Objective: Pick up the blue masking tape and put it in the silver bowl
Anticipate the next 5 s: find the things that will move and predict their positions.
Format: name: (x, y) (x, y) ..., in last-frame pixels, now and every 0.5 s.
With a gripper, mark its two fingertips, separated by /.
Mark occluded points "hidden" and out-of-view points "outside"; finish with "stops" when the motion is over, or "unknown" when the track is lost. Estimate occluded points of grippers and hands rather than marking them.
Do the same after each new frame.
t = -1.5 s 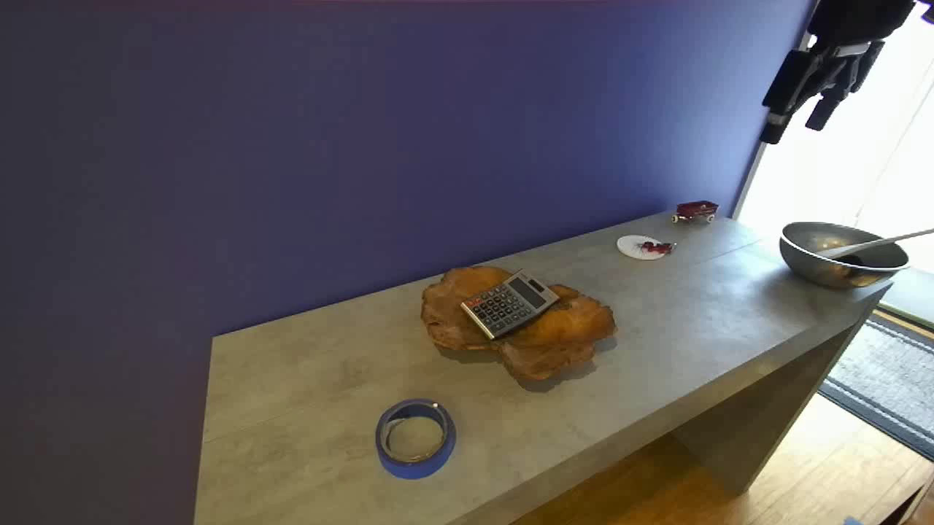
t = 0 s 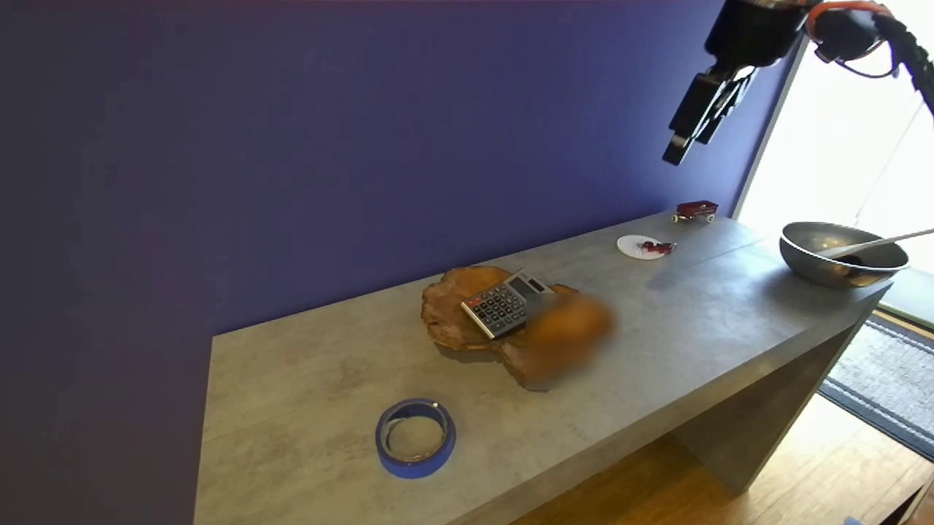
blue masking tape roll: (414, 437) (414, 437) (414, 437) (414, 437) (414, 437) (414, 437) (414, 437) (418, 428) (393, 439) (409, 302) (507, 271)
gripper: (696, 141)/(669, 161) (616, 196)/(601, 225) (607, 191)/(593, 220) (504, 284)/(503, 332) (456, 341)/(452, 397) (469, 364)/(440, 416) (474, 389)/(430, 423) (459, 397)/(430, 411) (424, 418)/(417, 422) (419, 288)/(411, 289) (554, 250)/(546, 251)

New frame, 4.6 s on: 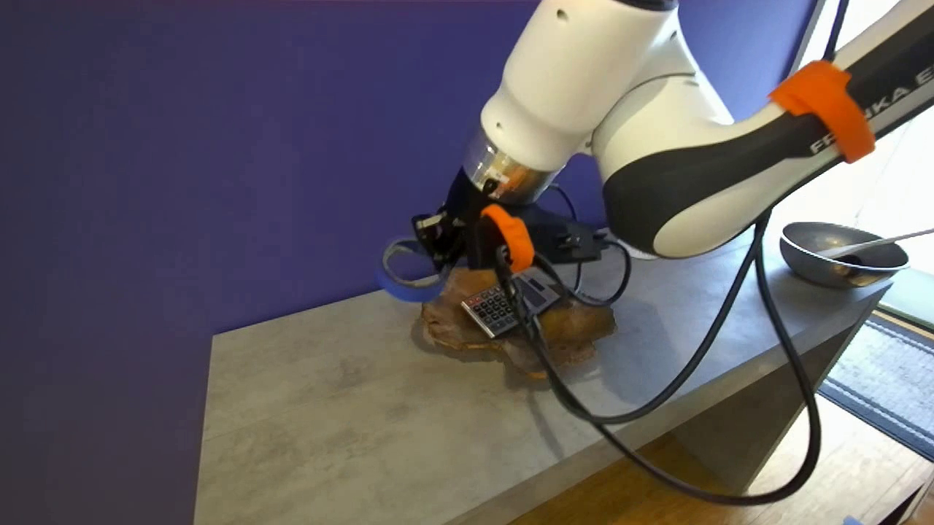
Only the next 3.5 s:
blue masking tape roll: (413, 270) (531, 271) (590, 258) (634, 241) (705, 233) (777, 224) (805, 218) (832, 248)
gripper: (441, 266)/(433, 266) (575, 257)/(567, 258) (589, 261)/(581, 262) (630, 231)/(622, 231) (735, 236)/(727, 235) (803, 230)/(795, 228) (849, 206)/(843, 203) outside/(926, 183)

